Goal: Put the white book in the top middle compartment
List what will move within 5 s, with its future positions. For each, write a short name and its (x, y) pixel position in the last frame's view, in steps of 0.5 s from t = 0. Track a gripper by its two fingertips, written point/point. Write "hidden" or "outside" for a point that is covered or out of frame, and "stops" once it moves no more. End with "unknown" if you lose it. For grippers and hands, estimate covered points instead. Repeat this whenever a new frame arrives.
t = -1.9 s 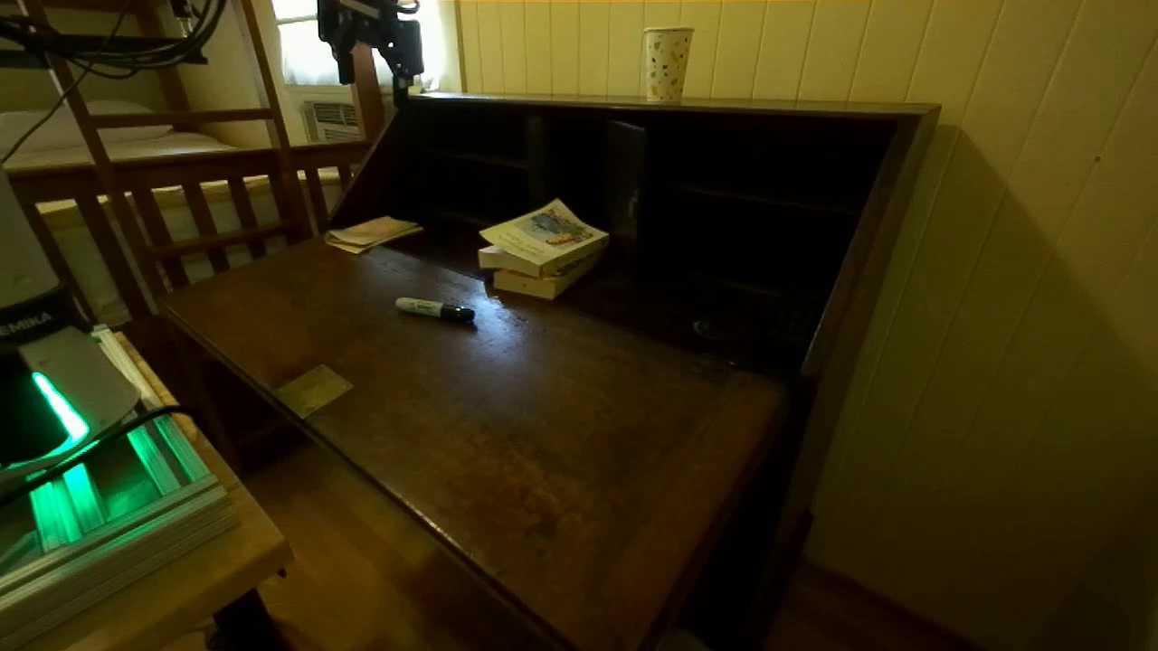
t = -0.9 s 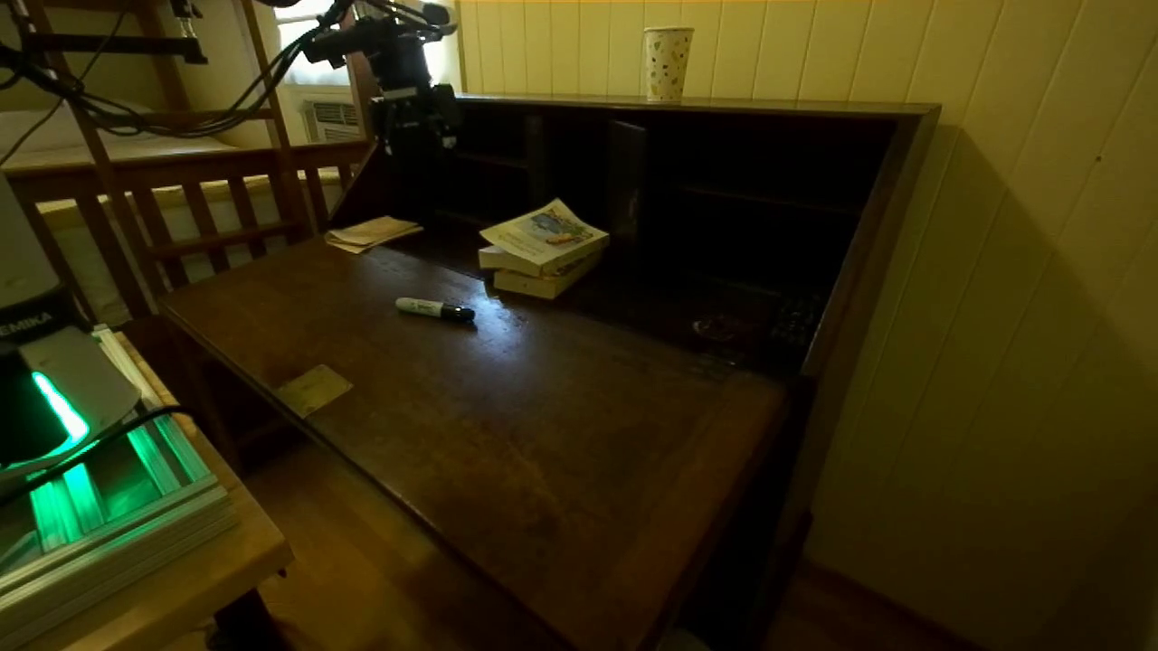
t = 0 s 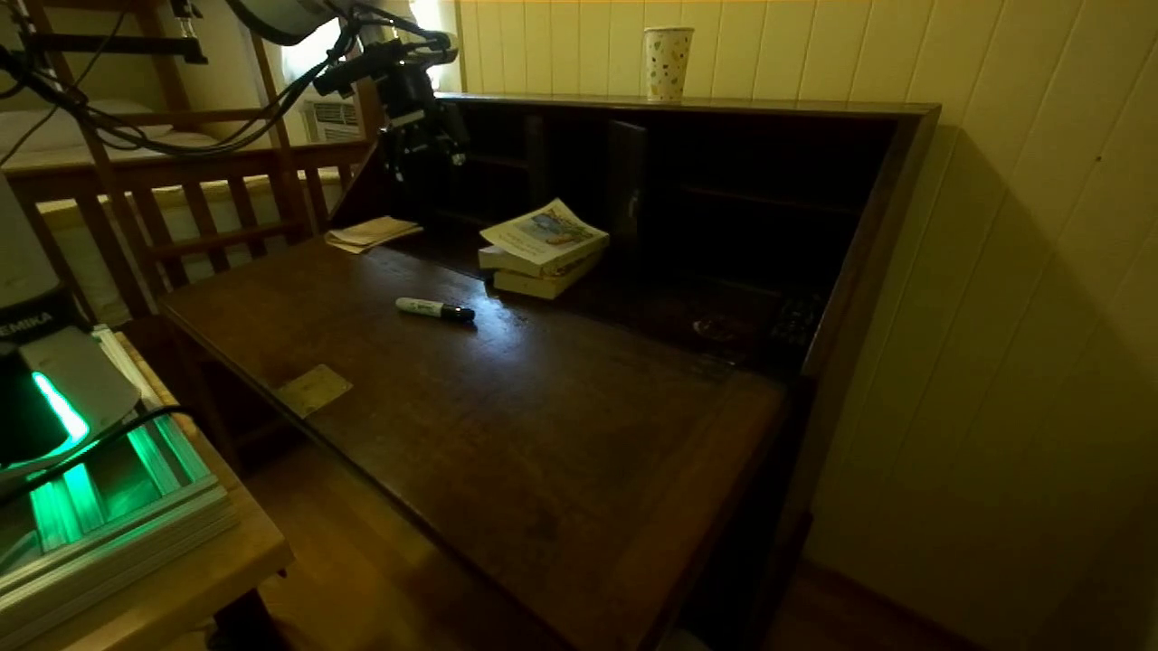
gripper: (461, 182)/(419, 194) (472, 189)/(438, 205) (495, 212)/(466, 225) (513, 226)/(482, 242) (523, 234)/(491, 253) (527, 237)/(495, 259) (528, 243)/(503, 261) (522, 242)/(512, 250) (522, 241)/(513, 247) (525, 227)/(516, 234) (527, 213)/(518, 219)

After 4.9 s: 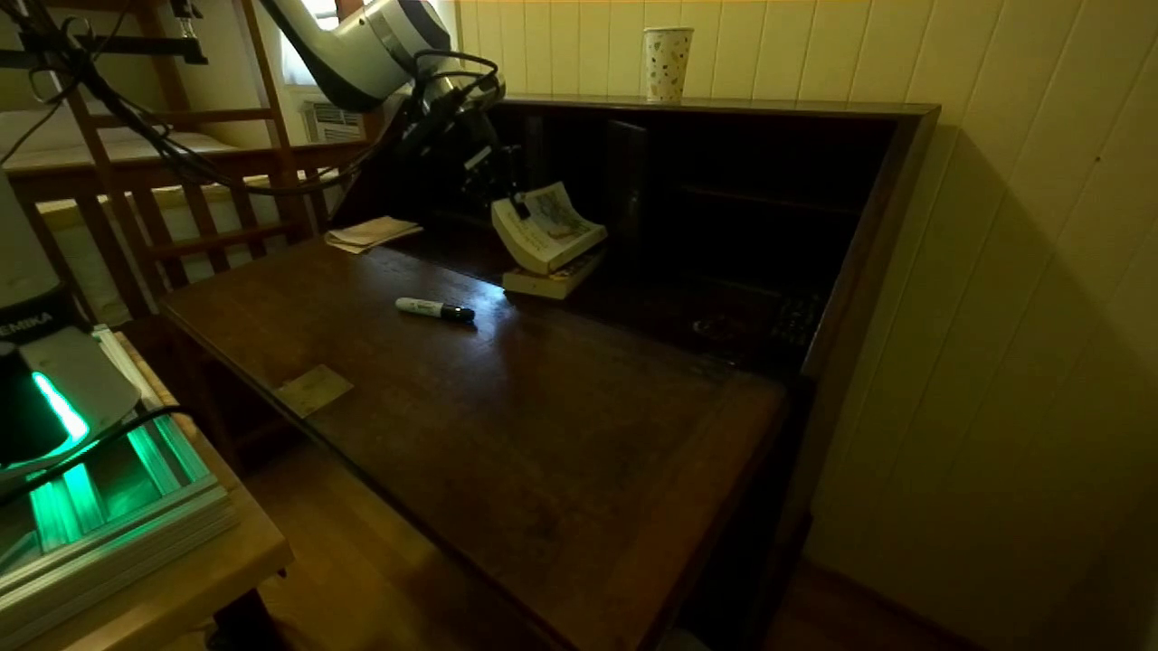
white paperback book: (545, 230) (543, 214) (541, 201) (546, 195) (550, 188) (551, 190) (553, 191) (560, 189) stops
gripper: (526, 216)/(518, 222) (526, 201)/(517, 206) (524, 191)/(515, 195) (528, 187)/(519, 190) (537, 181)/(527, 183) (535, 184)/(525, 185) (540, 185)/(530, 184) (546, 184)/(535, 184) stops

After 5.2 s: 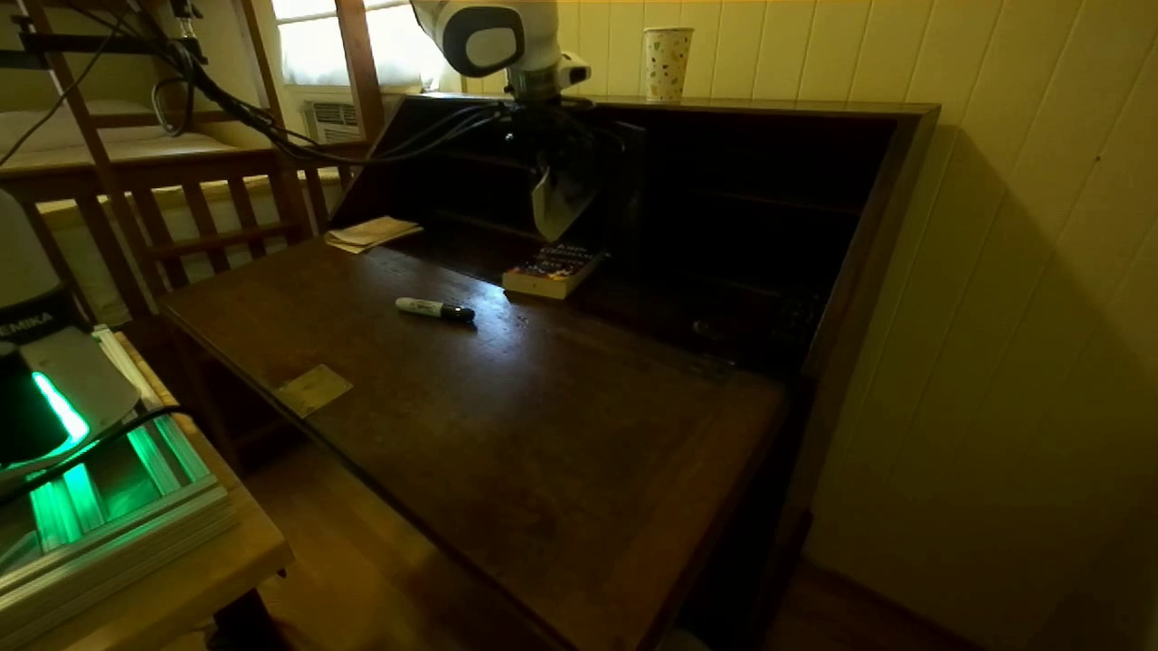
white paperback book: (565, 192) (567, 192) (569, 196) (572, 200) (572, 204) (570, 216) stops
gripper: (553, 184)/(542, 183) (555, 187)/(544, 186) (555, 188)/(544, 187) (565, 189)/(555, 188) (563, 192)/(553, 190) (570, 192)/(546, 188) (578, 187)/(537, 180) (582, 186)/(539, 179) (566, 204)/(524, 196) (559, 211)/(518, 203) (552, 210)/(514, 201)

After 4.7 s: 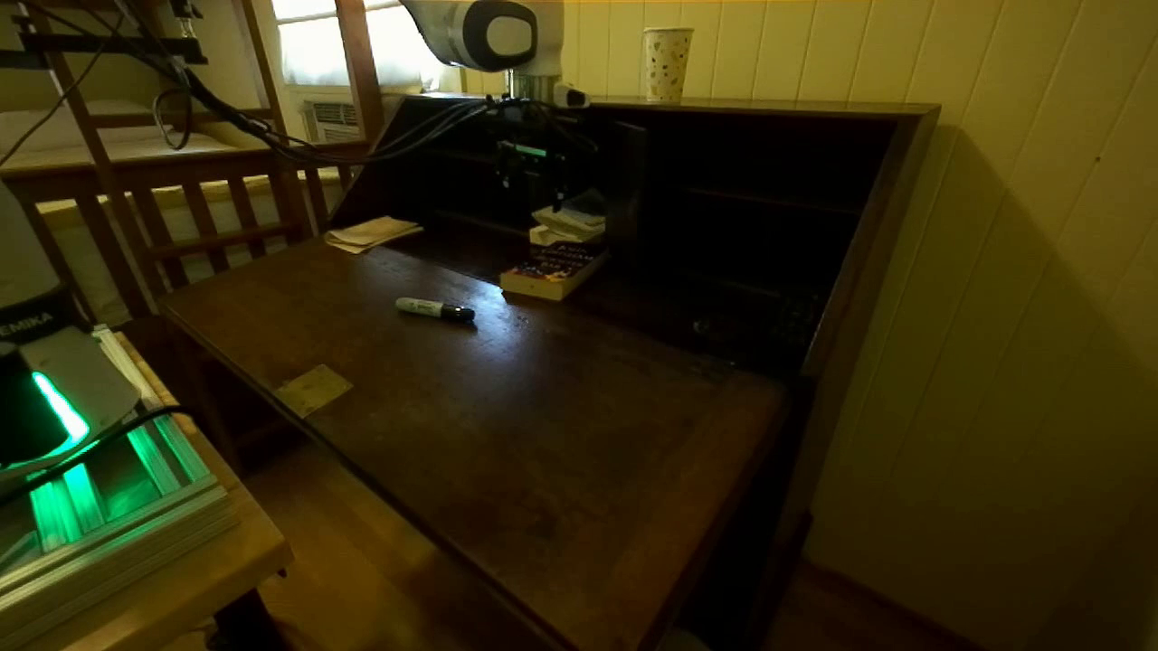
white paperback book: (570, 219) (570, 219) (570, 219) (570, 219) (570, 219) (570, 219) (572, 219) (575, 217) (583, 217) (589, 216) (593, 215)
gripper: (556, 210)/(516, 202) (556, 209)/(519, 200) (556, 210)/(518, 202) (552, 207)/(515, 205) (553, 212)/(517, 211) (541, 220)/(523, 219) (539, 235)/(538, 235) (546, 236)/(546, 236) (555, 230)/(554, 230) (564, 229)/(564, 229) (572, 228)/(572, 228)

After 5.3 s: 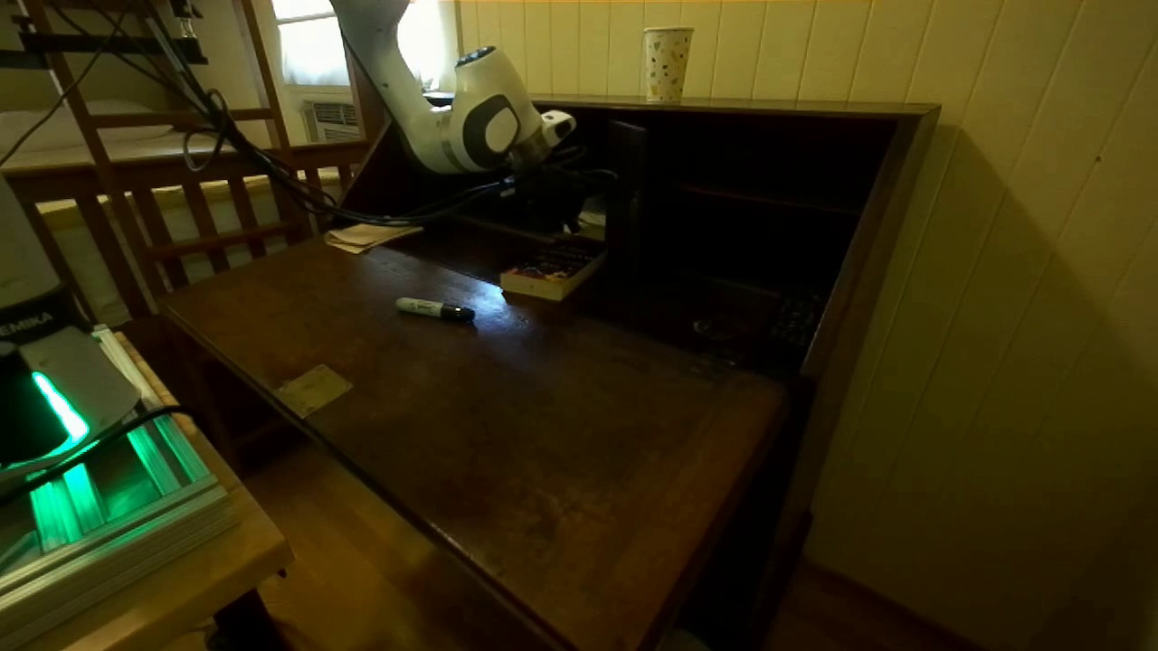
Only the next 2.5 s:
gripper: (574, 228)/(574, 228) (575, 228)/(574, 228) (564, 226)/(563, 226) (531, 222)/(530, 222) (539, 218)/(520, 219) (540, 216)/(506, 211)

